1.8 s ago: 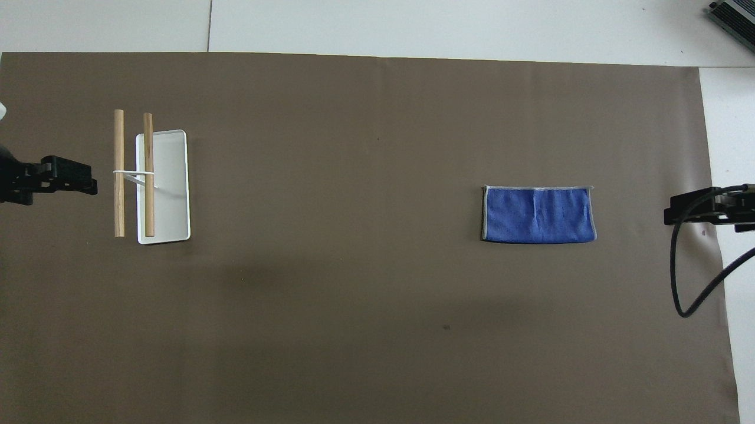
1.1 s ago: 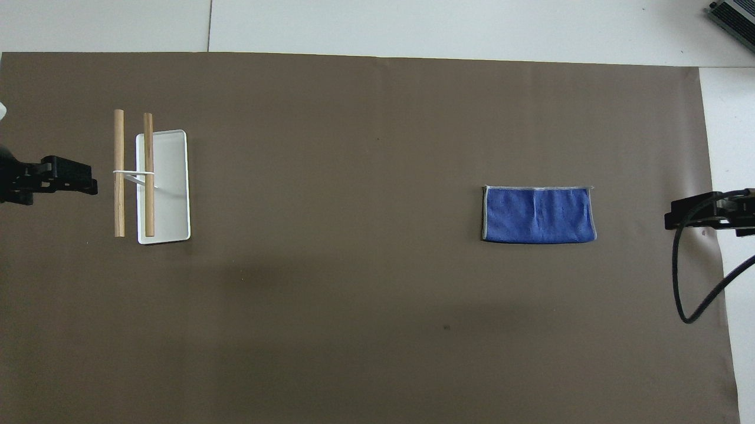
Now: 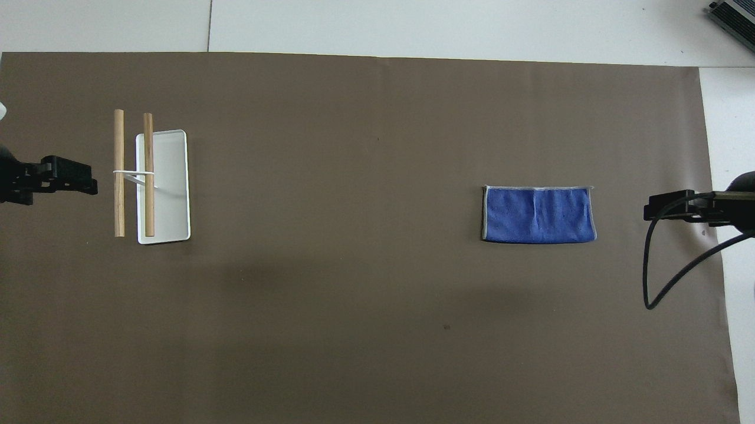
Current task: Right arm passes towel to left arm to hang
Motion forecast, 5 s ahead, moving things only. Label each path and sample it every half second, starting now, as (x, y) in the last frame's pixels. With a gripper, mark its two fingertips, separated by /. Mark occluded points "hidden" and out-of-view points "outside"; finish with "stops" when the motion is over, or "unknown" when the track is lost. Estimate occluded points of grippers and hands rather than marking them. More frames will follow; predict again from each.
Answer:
blue towel: (539, 214) (539, 214) (539, 214) (539, 214) (539, 214) (539, 214) (535, 211) (530, 192) (516, 164) (478, 142) (382, 130)
robot's left gripper: (88, 187)/(26, 197) (87, 187)/(26, 197) (87, 187)/(26, 197) (87, 187)/(26, 197) (87, 187)/(26, 197) (87, 187)/(26, 197) (87, 187)/(26, 197) (87, 187)/(26, 197) (88, 192)/(26, 202) (91, 189)/(29, 207) (127, 163)/(82, 205)
robot's right gripper: (710, 219)/(648, 213) (645, 213)/(594, 213) (600, 198)/(556, 200) (582, 209)/(542, 212) (576, 216)/(537, 216) (568, 217)/(540, 217) (554, 215)/(552, 215) (551, 192)/(549, 192) (524, 153)/(522, 153) (473, 124)/(473, 122) (403, 114)/(403, 112)

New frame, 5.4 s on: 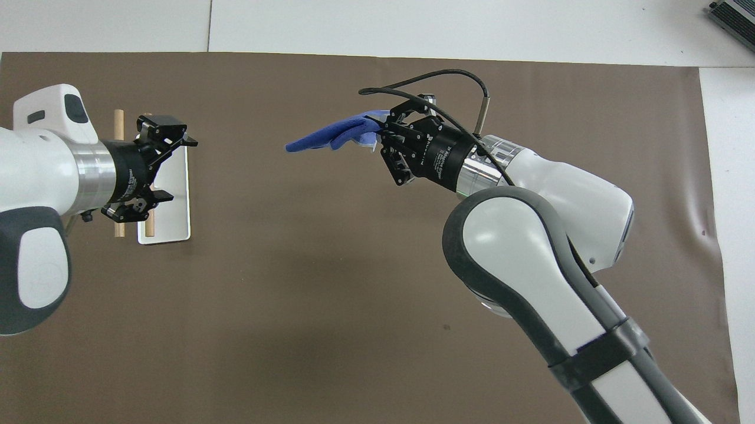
blue towel: (340, 133) (322, 135) (311, 147) (310, 147) (293, 152) (249, 165) (223, 167) (148, 145) (126, 134) (123, 134) (131, 137)
robot's left gripper: (191, 140)/(171, 191) (233, 119)/(235, 177) (284, 123)/(290, 175) (272, 135)/(272, 148) (264, 140)/(264, 141) (233, 139)/(233, 141) (175, 141)/(175, 143) (68, 112)/(68, 113) (37, 112)/(37, 113) (53, 117)/(53, 119) (81, 126)/(81, 127)
robot's right gripper: (365, 122)/(366, 120) (353, 126)/(354, 124) (333, 141)/(334, 139) (333, 141)/(334, 139) (333, 143)/(335, 138) (358, 162)/(362, 119) (430, 150)/(409, 121) (476, 136)/(436, 133) (529, 141)/(485, 152) (618, 152)/(565, 155) (685, 180)/(624, 174)

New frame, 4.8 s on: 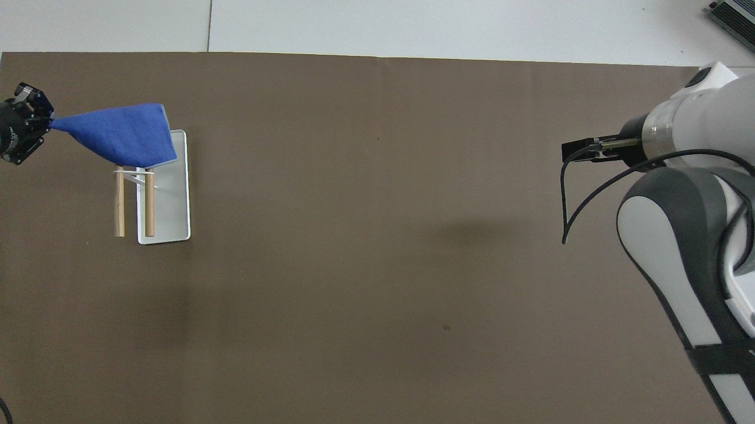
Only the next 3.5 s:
blue towel: (124, 134) (138, 140) stops
robot's left gripper: (67, 123)/(67, 124) (85, 124)/(85, 125) (65, 93)/(56, 118) (68, 92)/(56, 123) (98, 124)/(78, 147) (110, 153)/(80, 166) (114, 175)/(76, 182) (100, 174)/(50, 181)
robot's right gripper: (652, 166)/(595, 164) (711, 197)/(648, 186) (711, 203)/(650, 195) (714, 202)/(652, 197) (719, 203)/(657, 197) (721, 200)/(657, 196) (725, 197)/(661, 194) (729, 198)/(665, 195)

